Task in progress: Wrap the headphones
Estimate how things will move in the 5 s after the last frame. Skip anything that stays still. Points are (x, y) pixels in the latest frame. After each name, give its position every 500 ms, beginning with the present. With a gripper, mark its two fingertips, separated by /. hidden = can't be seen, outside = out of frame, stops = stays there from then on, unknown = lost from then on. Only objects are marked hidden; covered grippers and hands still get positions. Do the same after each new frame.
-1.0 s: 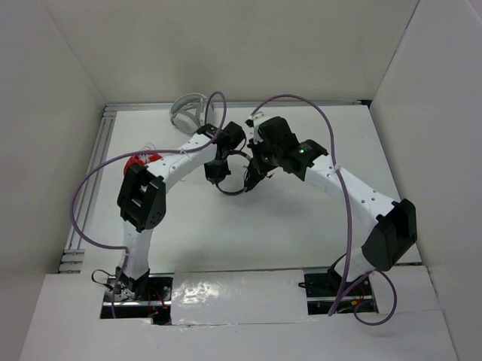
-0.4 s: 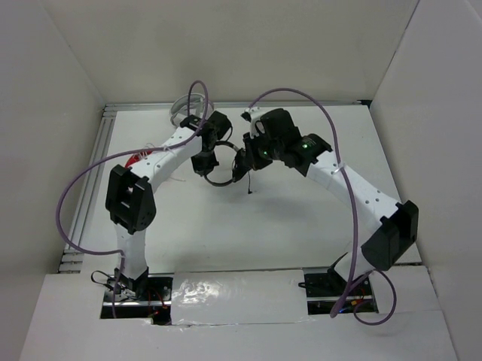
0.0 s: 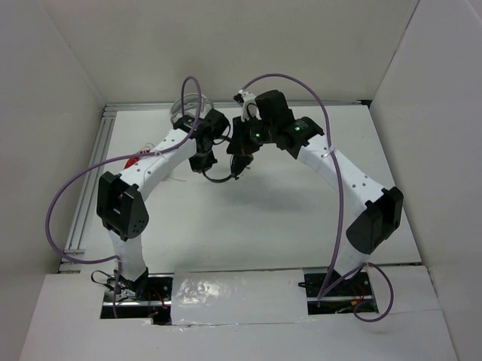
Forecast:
black headphones with cable: (225, 159) (226, 155) (222, 157) (219, 145) (229, 152) (238, 168) (242, 183) (241, 193) (243, 198) (244, 196) (246, 196)
robot's left gripper: (201, 171)/(201, 171) (205, 168)/(205, 168) (200, 171)/(200, 171) (201, 158)/(201, 158) (211, 164)/(211, 164) (222, 178)/(222, 178) (224, 188)/(224, 188) (221, 195)/(221, 195) (220, 201)/(220, 201) (206, 196)/(228, 201) (207, 179)/(232, 183)
robot's right gripper: (227, 152)/(227, 152) (230, 180)/(230, 180) (234, 198)/(234, 198) (237, 195)/(237, 195) (239, 188)/(239, 188) (257, 179)/(258, 178) (262, 187)/(263, 187) (268, 197)/(270, 197) (271, 199)/(275, 198) (274, 194)/(279, 193) (283, 174)/(296, 175)

